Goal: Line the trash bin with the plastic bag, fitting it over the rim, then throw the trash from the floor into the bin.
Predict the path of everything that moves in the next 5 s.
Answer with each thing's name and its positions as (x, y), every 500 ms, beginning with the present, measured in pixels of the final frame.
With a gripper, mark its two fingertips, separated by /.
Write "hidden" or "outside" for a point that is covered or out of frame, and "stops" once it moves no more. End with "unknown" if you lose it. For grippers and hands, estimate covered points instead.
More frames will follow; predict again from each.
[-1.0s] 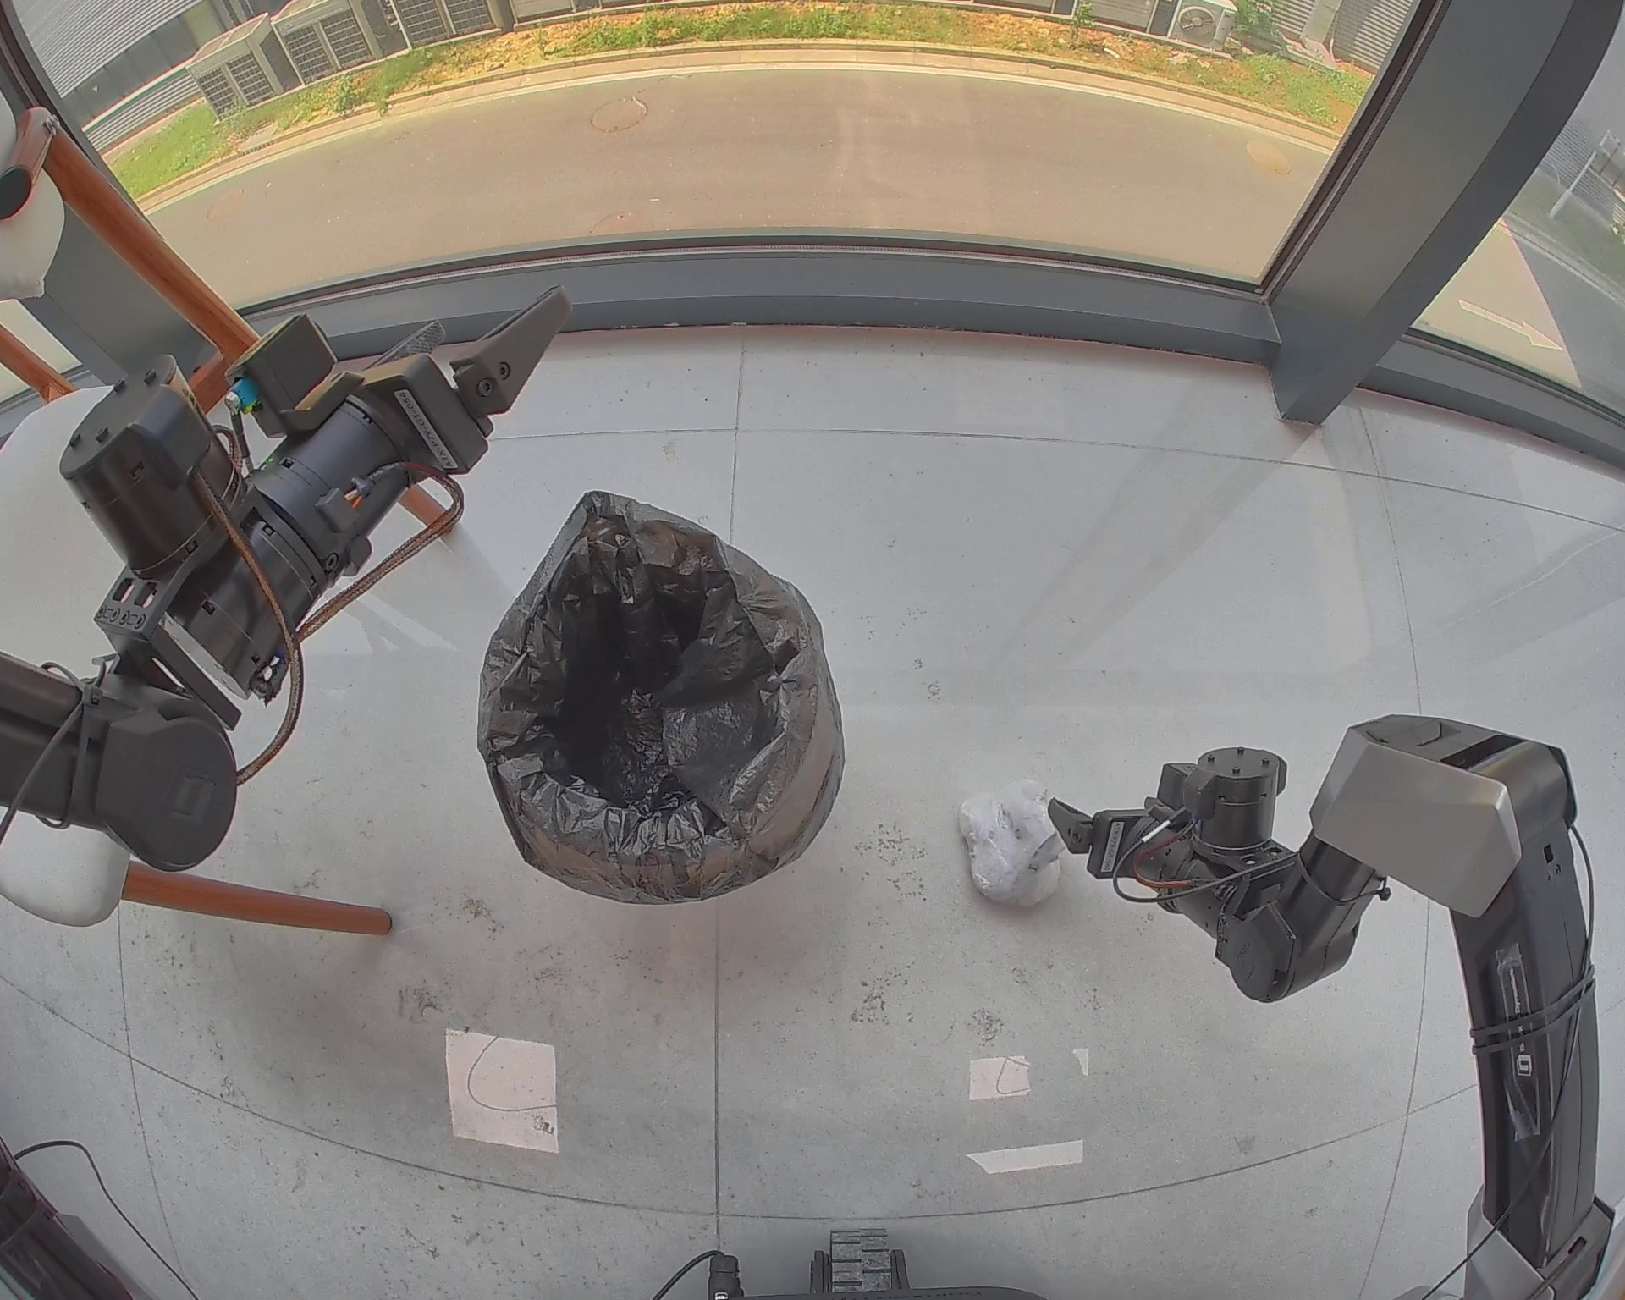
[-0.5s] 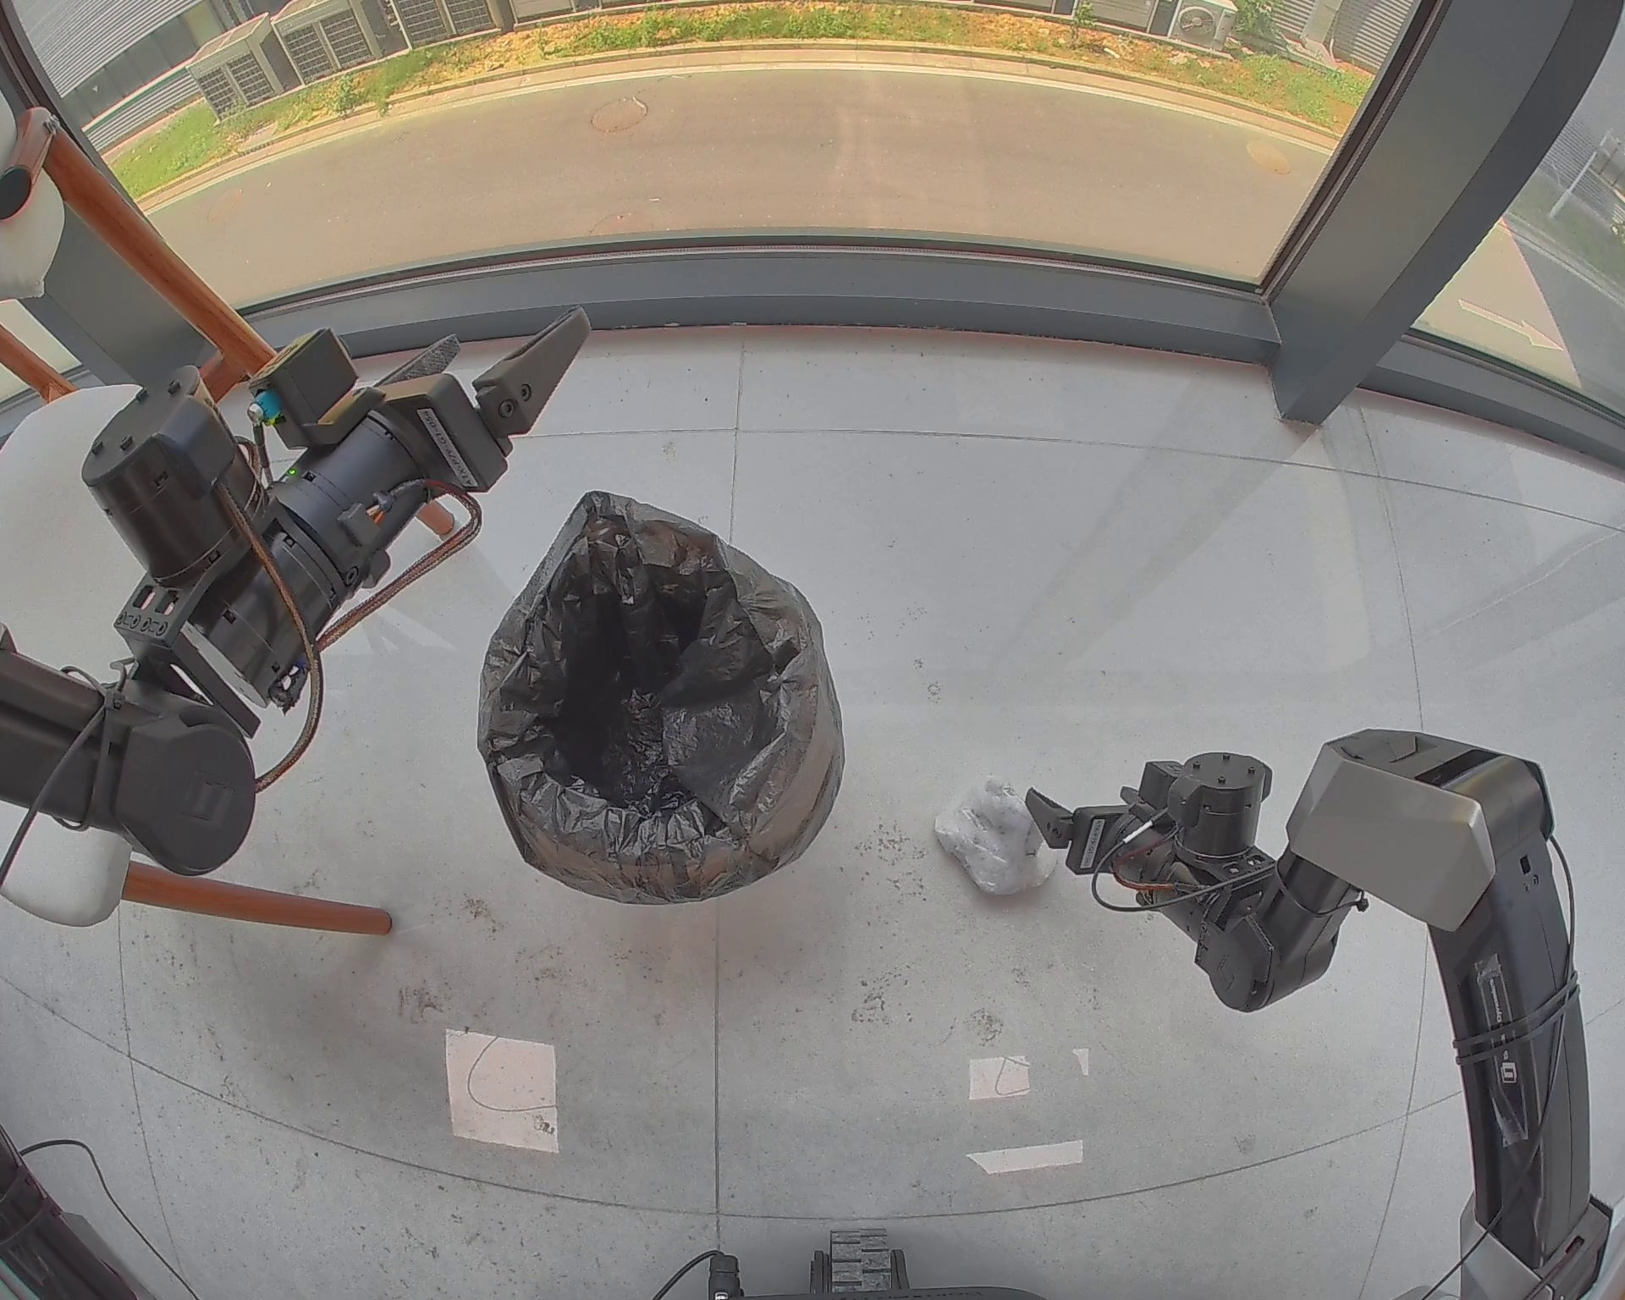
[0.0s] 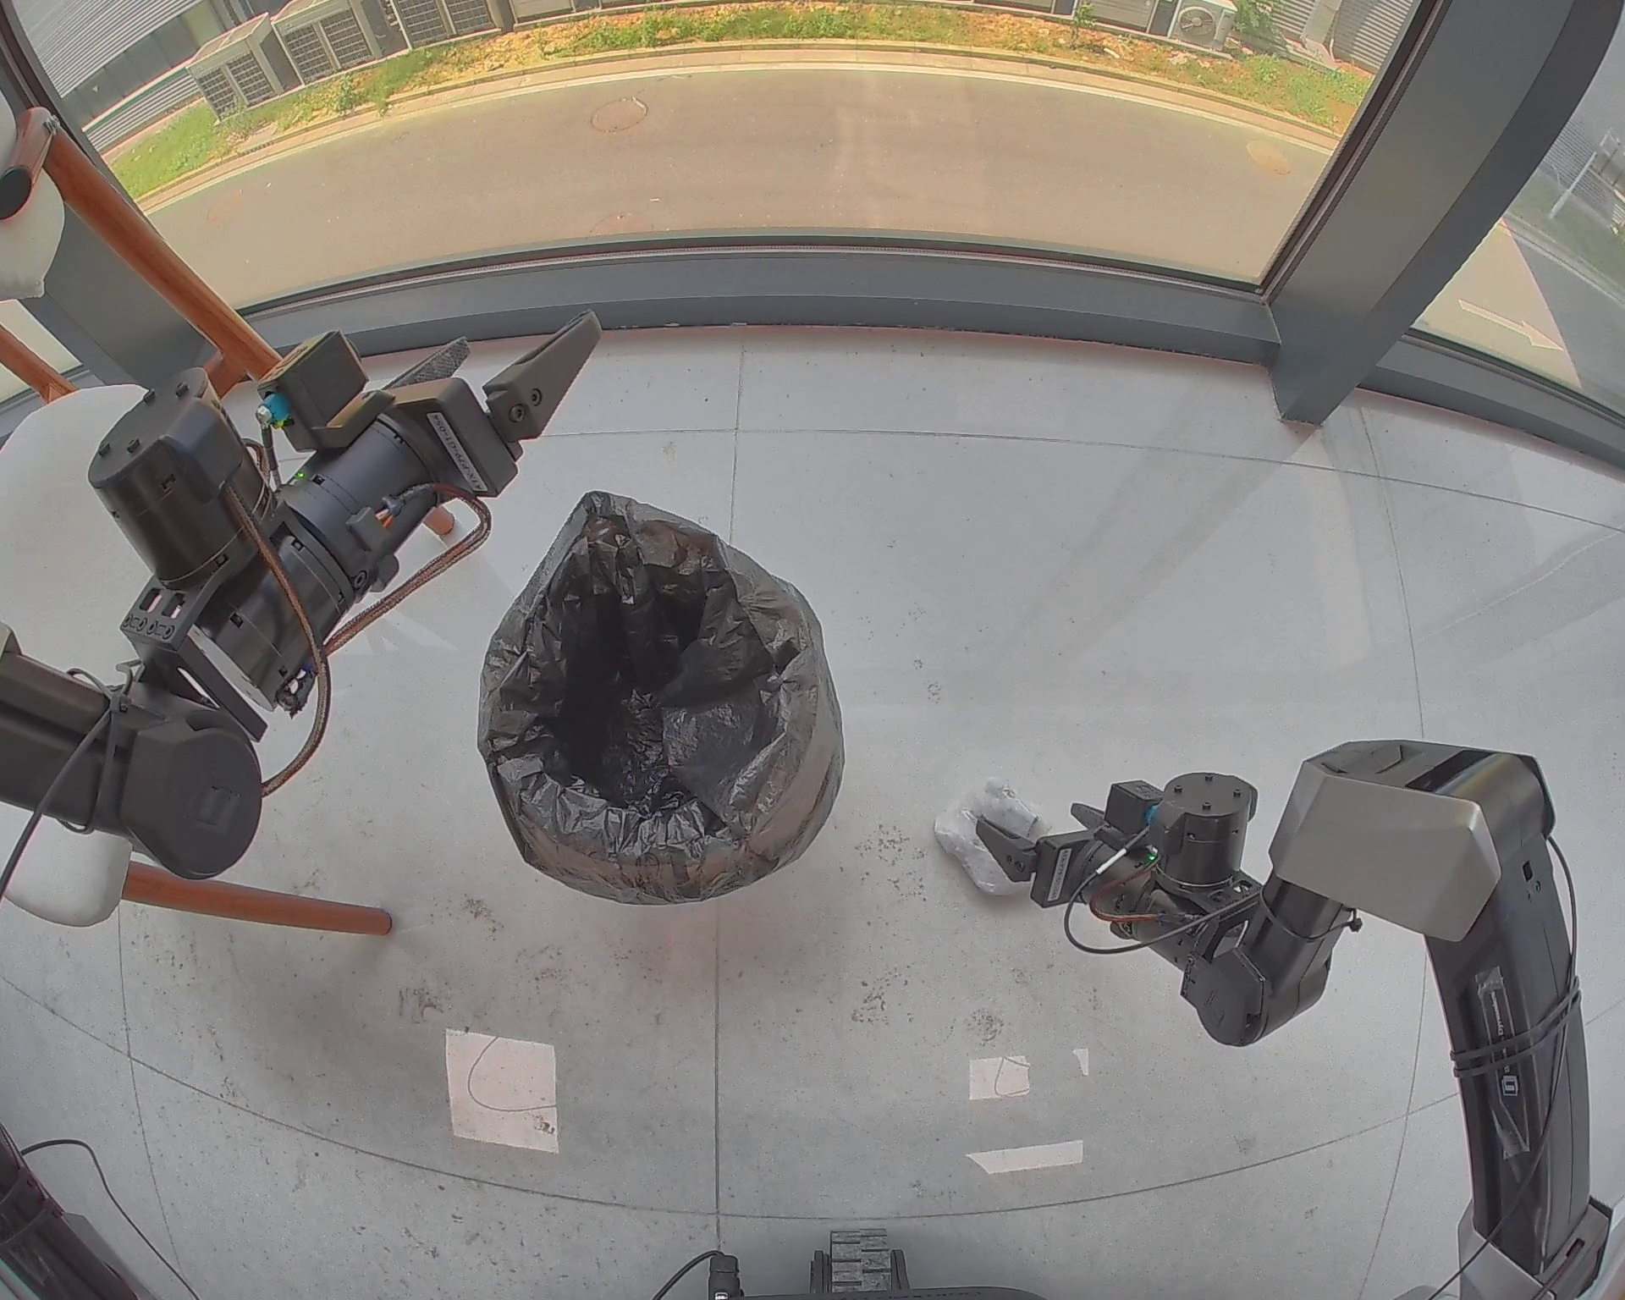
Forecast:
crumpled white plastic trash: (993, 838) (990, 838) (986, 838) (987, 828) (976, 827) (958, 832) (978, 767) (977, 678) (919, 653) (866, 641) (822, 652)
robot's left gripper: (464, 351)/(586, 326) (464, 354)/(587, 328) (465, 355)/(589, 334) (468, 364)/(594, 347) (475, 366)/(601, 350) (485, 372)/(613, 357) (486, 368)/(613, 353) (476, 341)/(604, 323) (467, 324)/(595, 305) (478, 327)/(609, 311) (533, 314)/(671, 301)
robot's right gripper: (983, 823)/(1073, 813) (966, 839)/(1056, 826) (949, 859)/(1039, 843) (938, 839)/(1028, 819) (970, 827)/(1017, 816) (993, 823)/(998, 822) (1016, 766)/(1021, 765) (1066, 638)/(1071, 639) (1015, 609)/(1020, 610) (941, 614)/(947, 615) (879, 638)/(885, 637)

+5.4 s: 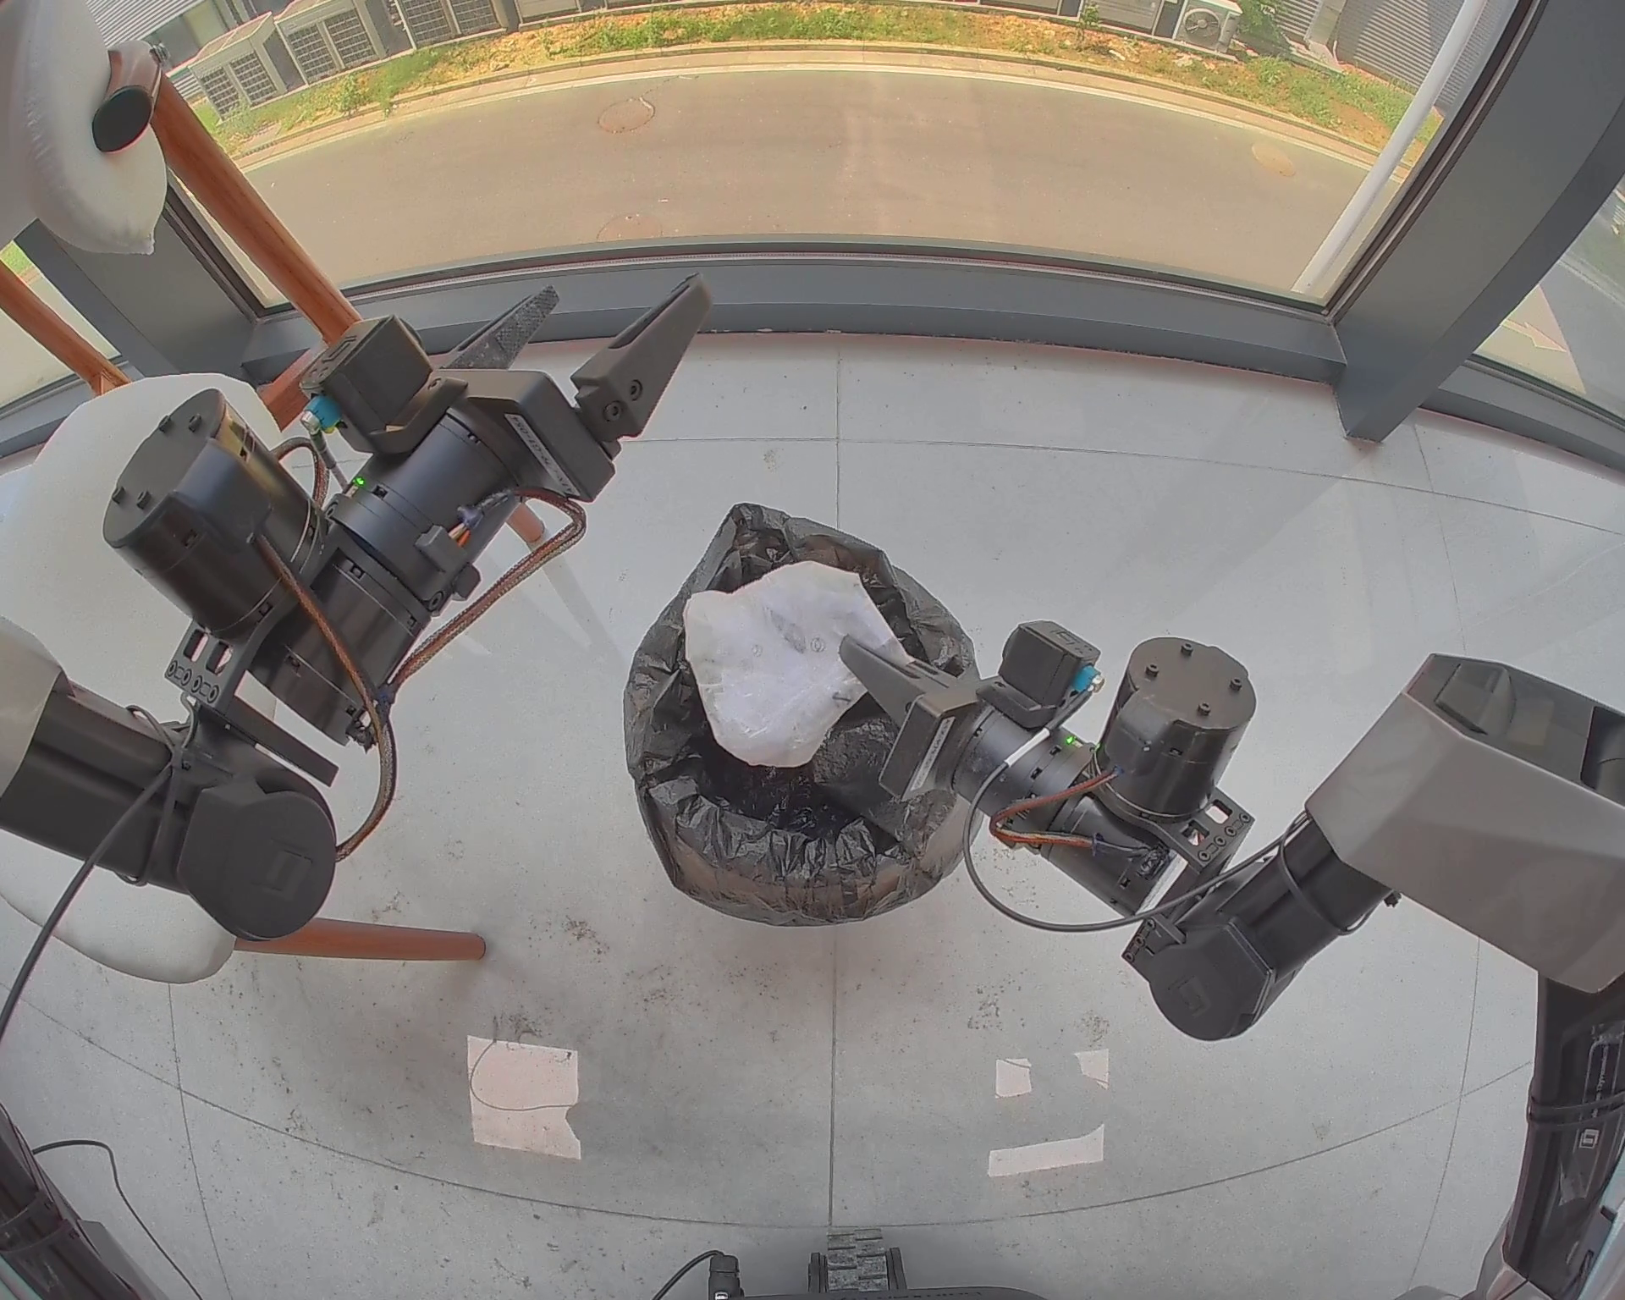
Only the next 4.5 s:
crumpled white plastic trash: (787, 660) (878, 673) (797, 746) stops
robot's left gripper: (550, 300)/(692, 289) (554, 289)/(696, 276) (526, 239)/(670, 216) (566, 233)/(749, 238) (360, 559)/(460, 780) (124, 734)/(202, 861) (42, 977)/(141, 1074) (110, 1086)/(230, 1170) (95, 1095)/(215, 1164) (95, 1097)/(214, 1165)
robot's right gripper: (846, 649)/(853, 648) (829, 668)/(899, 657) (873, 613)/(983, 603) (1244, 588)/(1317, 577) (1465, 752)/(1518, 702) (1546, 890)/(1607, 824) (1551, 1047)/(1619, 961) (1514, 1114)/(1587, 1034) (1532, 1083)/(1616, 1027) (1525, 1091)/(1612, 1029)

